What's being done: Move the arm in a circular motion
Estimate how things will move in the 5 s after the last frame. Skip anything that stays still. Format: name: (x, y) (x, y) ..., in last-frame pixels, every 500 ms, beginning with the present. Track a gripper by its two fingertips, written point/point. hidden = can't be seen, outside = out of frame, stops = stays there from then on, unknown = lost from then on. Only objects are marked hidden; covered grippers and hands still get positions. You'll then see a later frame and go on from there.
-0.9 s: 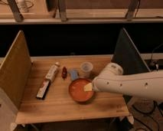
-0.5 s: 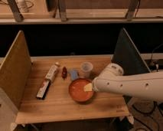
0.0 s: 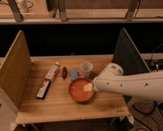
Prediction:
robot's right gripper: (86, 90)/(104, 87) (86, 91)/(104, 88) (87, 89)/(106, 87) (93, 82)/(111, 82) (83, 72)/(100, 66) (67, 73)/(80, 63) (61, 78)/(74, 67) (78, 83)/(95, 75) (97, 71)/(116, 66) (80, 70)/(96, 63) (66, 86)/(81, 76)

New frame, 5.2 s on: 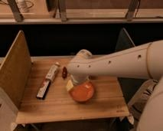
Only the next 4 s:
robot's right gripper: (70, 91)/(86, 81) (91, 82)/(109, 76) (86, 68)/(102, 61) (68, 80)/(82, 70) (75, 91)/(91, 82) (90, 78)/(108, 71) (75, 72)/(90, 64) (59, 82)/(73, 71) (67, 89)/(83, 79)

